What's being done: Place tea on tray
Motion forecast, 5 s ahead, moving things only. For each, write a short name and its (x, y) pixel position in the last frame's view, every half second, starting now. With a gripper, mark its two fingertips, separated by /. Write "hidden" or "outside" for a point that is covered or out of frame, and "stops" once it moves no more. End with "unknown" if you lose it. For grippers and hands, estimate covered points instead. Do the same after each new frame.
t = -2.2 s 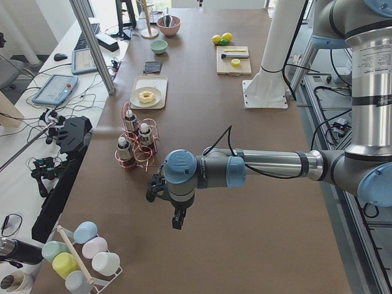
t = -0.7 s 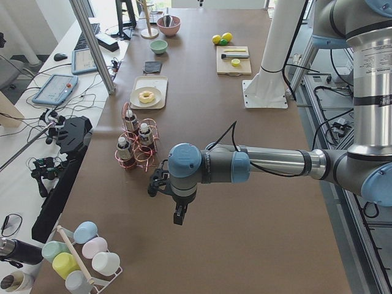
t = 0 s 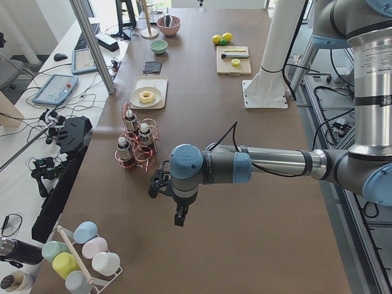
robot's left gripper: (181, 221)/(187, 197) (182, 222)/(188, 198) (182, 223)/(188, 199) (182, 222)/(188, 198) (182, 222)/(188, 198) (182, 222)/(188, 198) (184, 223)/(190, 200) (182, 218)/(188, 194) (175, 194)/(181, 173) (168, 161)/(173, 142) (161, 137)/(166, 121)

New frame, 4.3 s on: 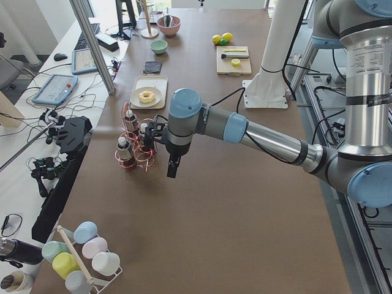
tea bottle with white cap: (146, 138) (146, 138) (146, 138) (146, 138) (146, 138) (146, 138) (146, 138) (146, 137) (145, 135) (145, 130) (146, 123)
robot's left gripper: (171, 173)/(176, 153) (163, 141)/(168, 124) (153, 132)/(159, 117) (146, 133)/(152, 119) (144, 134)/(150, 121) (143, 136)/(149, 123) (144, 135)/(149, 123) (145, 133)/(148, 126) (145, 129)/(146, 124) (142, 124)/(144, 120) (142, 119)/(144, 114)

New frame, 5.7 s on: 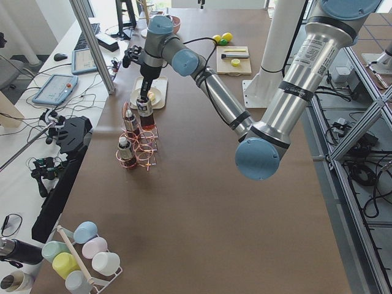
tea bottle with white cap: (146, 114) (154, 98) (174, 90) (195, 82) (201, 81) (203, 83) stops
robot's left gripper: (143, 101)/(145, 96) (153, 85)/(154, 80) (176, 73)/(176, 69) (196, 71)/(196, 67) (203, 72)/(203, 69) (204, 73)/(204, 69) (204, 73)/(204, 70) (205, 75)/(204, 67) (201, 74)/(201, 64) (187, 84)/(189, 74) (175, 100)/(179, 89)
robot's right gripper: (202, 10)/(199, 6) (201, 11)/(199, 6) (201, 10)/(198, 6) (201, 11)/(198, 6) (201, 11)/(198, 6) (202, 11)/(198, 6) (202, 11)/(198, 7) (201, 11)/(197, 6) (197, 12)/(194, 7) (194, 17)/(192, 14) (200, 28)/(198, 26)

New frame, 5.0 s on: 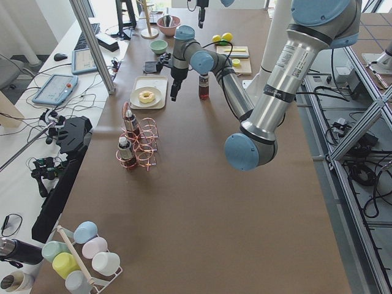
tea bottle with white cap: (204, 85) (204, 85) (204, 85) (204, 85) (204, 85) (204, 85) (204, 85) (193, 81) (178, 74) (162, 68) (155, 68)
robot's left gripper: (175, 100)/(179, 89) (169, 110)/(174, 98) (165, 123)/(172, 111) (168, 138)/(175, 126) (169, 140)/(176, 127) (168, 139)/(176, 127) (168, 139)/(176, 126) (168, 139)/(175, 126) (170, 146)/(177, 132) (173, 158)/(180, 142) (175, 160)/(181, 144)
robot's right gripper: (200, 28)/(198, 26) (207, 46)/(207, 42) (214, 57)/(213, 51) (209, 64)/(208, 56) (204, 74)/(203, 66) (204, 75)/(202, 68) (203, 74)/(202, 71) (198, 69)/(198, 66) (181, 57)/(181, 54) (159, 57)/(159, 54) (148, 57)/(148, 54)

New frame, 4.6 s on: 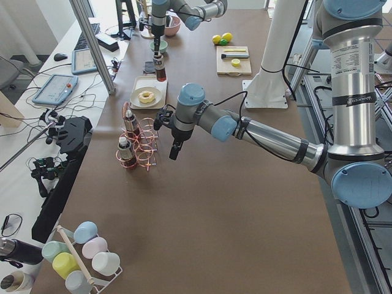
tea bottle with white cap: (159, 67) (154, 69) (149, 70) stops
robot's left gripper: (173, 159)/(180, 143) (175, 160)/(181, 144) (174, 160)/(181, 144) (174, 160)/(181, 144) (174, 161)/(181, 144) (174, 163)/(181, 146) (175, 171)/(181, 153) (180, 185)/(185, 165) (190, 197)/(193, 176) (195, 205)/(196, 183) (194, 208)/(195, 186)
robot's right gripper: (156, 57)/(156, 53) (147, 58)/(147, 55) (145, 60)/(145, 57) (144, 61)/(144, 57) (144, 60)/(144, 55) (143, 45)/(144, 37) (158, 19)/(157, 13) (176, 7)/(175, 2) (191, 4)/outside (194, 4)/outside (195, 4)/outside

